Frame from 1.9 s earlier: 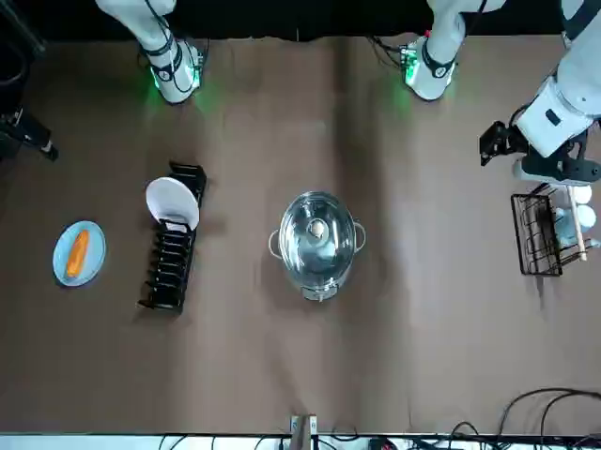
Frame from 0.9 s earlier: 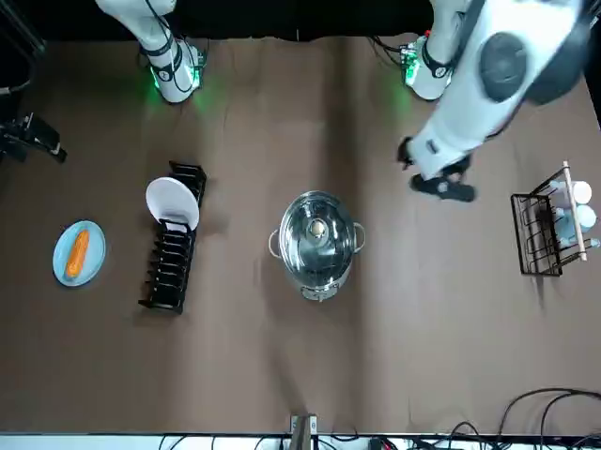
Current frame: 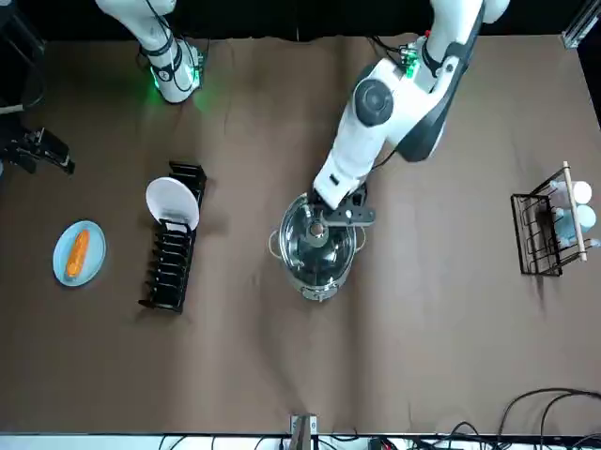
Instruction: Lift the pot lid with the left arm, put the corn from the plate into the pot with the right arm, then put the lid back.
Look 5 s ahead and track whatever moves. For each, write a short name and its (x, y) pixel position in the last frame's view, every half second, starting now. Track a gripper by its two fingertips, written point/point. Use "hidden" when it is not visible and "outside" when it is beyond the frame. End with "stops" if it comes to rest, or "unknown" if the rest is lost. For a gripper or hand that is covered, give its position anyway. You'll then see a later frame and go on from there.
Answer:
glass pot lid: (317, 235) (317, 235) (317, 235) (317, 235) (317, 235) (319, 235) (340, 231) (361, 226) (389, 221) (435, 211) (449, 206)
left gripper: (72, 173)/(34, 172) (79, 179)/(42, 179) (81, 180)/(44, 179) (83, 180)/(46, 179) (84, 180)/(47, 179) (86, 180)/(49, 181) (88, 199)/(49, 212) (90, 217)/(50, 243) (89, 235)/(48, 269) (79, 254)/(42, 282) (85, 260)/(51, 282)
right gripper: (308, 215)/(333, 216) (302, 228)/(330, 228) (304, 230)/(329, 229) (309, 230)/(326, 229) (309, 229)/(325, 228) (311, 228)/(326, 228) (332, 224)/(347, 224) (352, 219)/(368, 220) (380, 213)/(396, 215) (430, 205)/(445, 209) (445, 201)/(460, 206)

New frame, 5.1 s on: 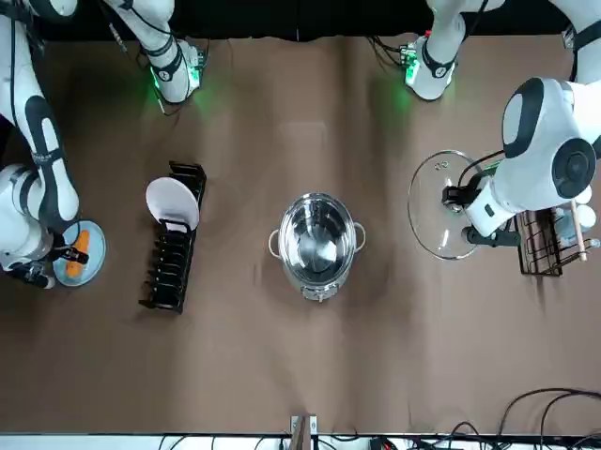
glass pot lid: (449, 205) (451, 205) (452, 205) (452, 205) (452, 205) (452, 205) (452, 206) (449, 207) (441, 210) (409, 216) (378, 222)
orange corn cob: (78, 253) (81, 254) (81, 261) (129, 244) (214, 218) (282, 217) (310, 229) (313, 239) stops
left gripper: (87, 260)/(54, 281) (92, 254)/(66, 261) (89, 260)/(72, 258) (138, 239)/(119, 240) (223, 207)/(204, 211) (292, 207)/(273, 211) (320, 222)/(301, 224) (324, 232)/(303, 234) (312, 234)/(287, 237) (260, 230)/(232, 238) (208, 225)/(177, 238)
right gripper: (445, 201)/(460, 205) (447, 201)/(462, 205) (447, 201)/(462, 205) (448, 201)/(463, 205) (448, 201)/(463, 205) (449, 201)/(464, 205) (448, 201)/(463, 206) (446, 202)/(460, 207) (437, 205)/(451, 209) (404, 209)/(419, 212) (370, 214)/(386, 215)

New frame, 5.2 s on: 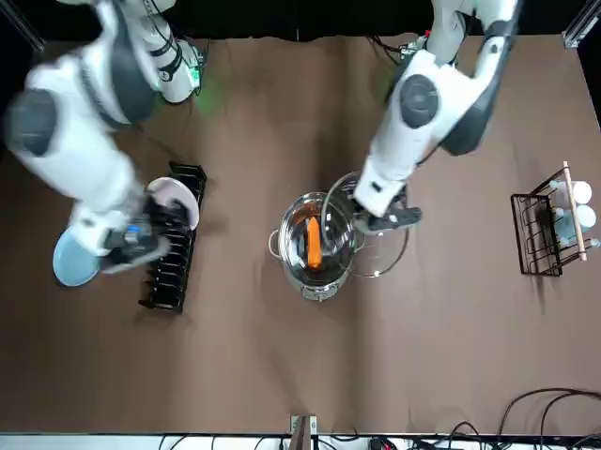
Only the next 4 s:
glass pot lid: (365, 224) (327, 238) (321, 239) stops
left gripper: (187, 223)/(155, 238) (100, 215)/(62, 226) (89, 190)/(50, 201) (81, 163)/(42, 174) (82, 159)/(44, 168) (85, 158)/(46, 167) (83, 159)/(45, 166) stops
right gripper: (357, 216)/(373, 217) (320, 230)/(335, 229) (313, 230)/(328, 230) (310, 230)/(325, 230) (307, 229)/(328, 229) (303, 227)/(330, 227) (343, 211)/(368, 207) (419, 183)/(441, 174) (456, 164)/(475, 153)

